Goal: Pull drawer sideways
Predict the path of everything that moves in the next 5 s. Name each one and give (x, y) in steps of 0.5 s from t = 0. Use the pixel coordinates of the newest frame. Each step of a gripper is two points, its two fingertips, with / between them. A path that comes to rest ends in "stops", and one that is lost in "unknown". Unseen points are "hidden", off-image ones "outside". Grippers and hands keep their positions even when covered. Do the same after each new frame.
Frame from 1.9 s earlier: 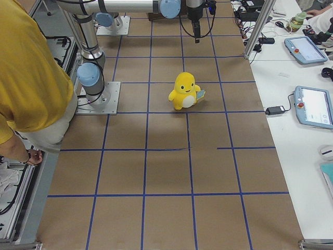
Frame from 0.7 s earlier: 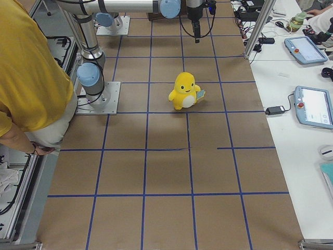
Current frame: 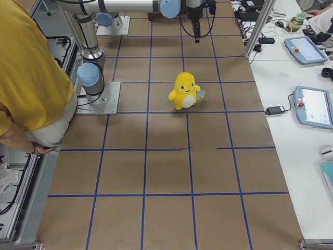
left gripper: outside outside outside outside (170, 12)/(170, 9) (167, 17)/(167, 14) stops

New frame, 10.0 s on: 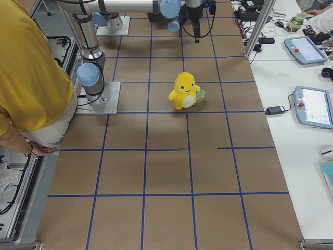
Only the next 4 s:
left gripper: (162, 20)/(162, 18) (162, 20)/(162, 18) (162, 20)/(162, 18) (162, 20)/(162, 18) (162, 17)/(162, 15) (163, 12)/(163, 10) outside outside outside

